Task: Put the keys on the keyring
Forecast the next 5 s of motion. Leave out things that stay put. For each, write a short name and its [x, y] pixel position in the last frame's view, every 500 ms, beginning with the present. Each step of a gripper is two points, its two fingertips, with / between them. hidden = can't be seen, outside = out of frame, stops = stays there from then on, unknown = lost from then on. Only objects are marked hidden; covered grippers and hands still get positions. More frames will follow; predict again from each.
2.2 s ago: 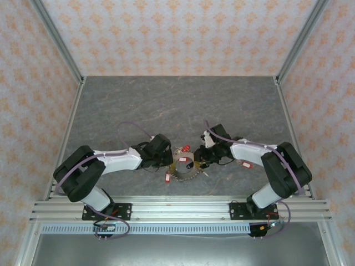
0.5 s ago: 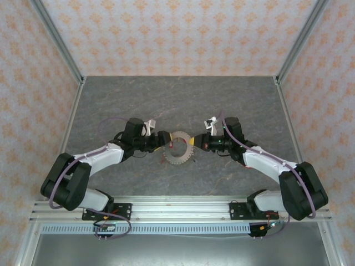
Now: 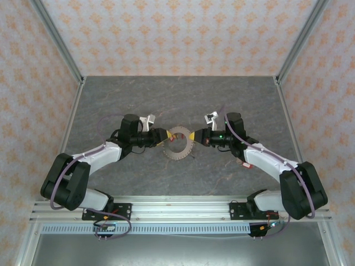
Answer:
metal ring disc with tagged keys: [178, 143] [176, 139] [175, 135] [172, 130] [170, 126] stops
robot's left gripper: [168, 138]/[171, 136] [166, 135]/[170, 133] [166, 132]/[167, 131] [165, 128]/[166, 127] [161, 120]/[161, 121] stops
robot's right gripper: [190, 137]/[190, 137] [189, 132]/[189, 132] [187, 128]/[187, 128] [191, 124]/[194, 124] [204, 132]/[207, 129] [195, 144]/[198, 140] [188, 145]/[190, 141] [187, 142]/[188, 140] [186, 142]/[187, 139] [188, 141]/[190, 138] [189, 140]/[191, 137]

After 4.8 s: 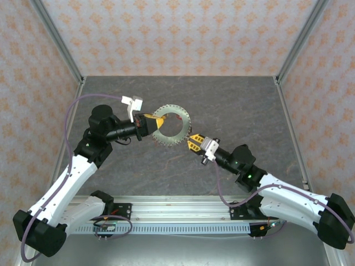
metal ring disc with tagged keys: [171, 125] [171, 125] [171, 125] [171, 125] [171, 125] [171, 125] [170, 124] [171, 129] [173, 136] [174, 143] [177, 154]
robot's left gripper: [162, 119]/[163, 120] [162, 119]/[162, 119] [162, 119]/[162, 119] [162, 119]/[162, 119] [162, 119]/[162, 119] [162, 119]/[162, 119] [162, 119]/[162, 119] [160, 117]/[161, 118] [161, 120]/[163, 120] [162, 144]/[166, 143] [165, 154]/[170, 152]
robot's right gripper: [189, 140]/[190, 137] [189, 139]/[191, 137] [187, 139]/[189, 136] [187, 138]/[189, 135] [187, 136]/[188, 135] [186, 136]/[187, 134] [187, 133]/[187, 133] [189, 132]/[189, 132] [188, 136]/[188, 136] [190, 149]/[190, 149] [192, 159]/[192, 159]

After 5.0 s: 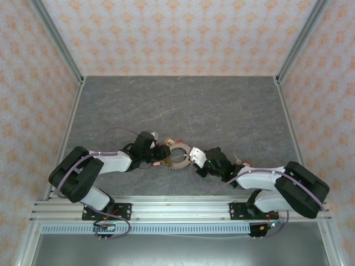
metal ring disc with tagged keys: [177, 155] [175, 152] [179, 151] [178, 155] [168, 169] [165, 166] [168, 160] stops
robot's left gripper: [164, 154]/[170, 152] [147, 144]/[159, 141] [155, 134]/[163, 138] [170, 139]/[172, 141] [172, 154]/[172, 154] [172, 155]/[172, 155] [168, 135]/[168, 135] [163, 146]/[164, 146] [166, 157]/[166, 157] [168, 154]/[168, 154] [169, 155]/[169, 155]
robot's right gripper: [192, 159]/[192, 159] [189, 150]/[189, 150] [188, 139]/[188, 139] [186, 142]/[186, 142] [183, 164]/[183, 164] [181, 163]/[181, 163] [182, 148]/[182, 148] [181, 151]/[181, 151] [184, 161]/[184, 161] [185, 164]/[185, 164] [183, 159]/[183, 159]

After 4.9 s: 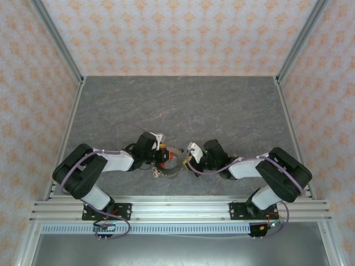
metal ring disc with tagged keys: [169, 162] [166, 154] [170, 155] [171, 157] [170, 162] [168, 166] [168, 168] [166, 164] [167, 157] [170, 152] [178, 144]
robot's left gripper: [169, 155]/[169, 155] [171, 150]/[171, 150] [168, 139]/[168, 139] [167, 141]/[168, 142] [164, 151]/[165, 151] [163, 156]/[163, 156] [163, 158]/[163, 158] [164, 155]/[164, 155] [162, 147]/[162, 147] [159, 143]/[163, 144] [153, 139]/[161, 135]
robot's right gripper: [184, 163]/[184, 163] [178, 151]/[178, 151] [180, 143]/[180, 143] [179, 144]/[179, 144] [180, 163]/[180, 163] [181, 170]/[181, 170] [183, 173]/[183, 172] [183, 168]/[183, 168] [176, 152]/[176, 152] [180, 147]/[180, 147] [186, 136]/[186, 136]

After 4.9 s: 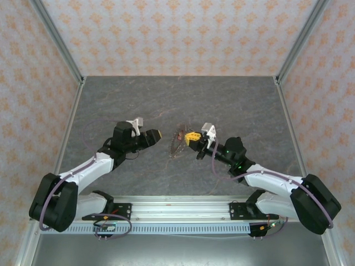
metal ring disc with tagged keys: [180, 141] [169, 154] [170, 157] [170, 160] [174, 156] [182, 155] [181, 155] stops
robot's left gripper: [153, 138]/[161, 135] [155, 139]/[162, 134] [160, 146]/[165, 143] [160, 146]/[165, 143] [166, 135]/[172, 135] [168, 135]/[173, 140] [173, 137]/[175, 144] [175, 139]/[176, 146] [177, 140]/[178, 145] [178, 144]/[178, 144] [175, 142]/[175, 142]
robot's right gripper: [186, 136]/[186, 136] [181, 155]/[181, 155] [183, 166]/[184, 166] [185, 167]/[185, 167] [184, 147]/[184, 147] [184, 141]/[184, 141] [181, 141]/[181, 141] [179, 140]/[179, 140] [178, 141]/[178, 141] [180, 144]/[180, 140] [187, 144]/[189, 138]

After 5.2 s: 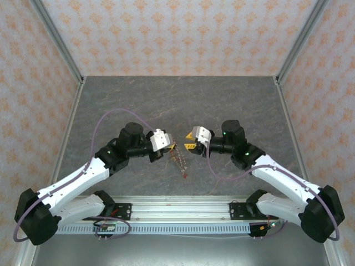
robot's left gripper: [174, 144]/[174, 144] [174, 145]/[174, 145] [173, 146]/[173, 146] [174, 145]/[174, 145] [174, 145]/[174, 145] [173, 145]/[173, 145] [173, 145]/[173, 145] [172, 142]/[173, 147] [164, 140]/[167, 146] [170, 138]/[172, 143] [171, 138]/[173, 143]
robot's right gripper: [185, 144]/[187, 138] [180, 148]/[180, 143] [177, 146]/[177, 142] [176, 146]/[176, 144] [176, 146]/[176, 143] [176, 144]/[176, 143] [176, 145]/[176, 143] [176, 144]/[176, 144] [178, 139]/[178, 139] stops

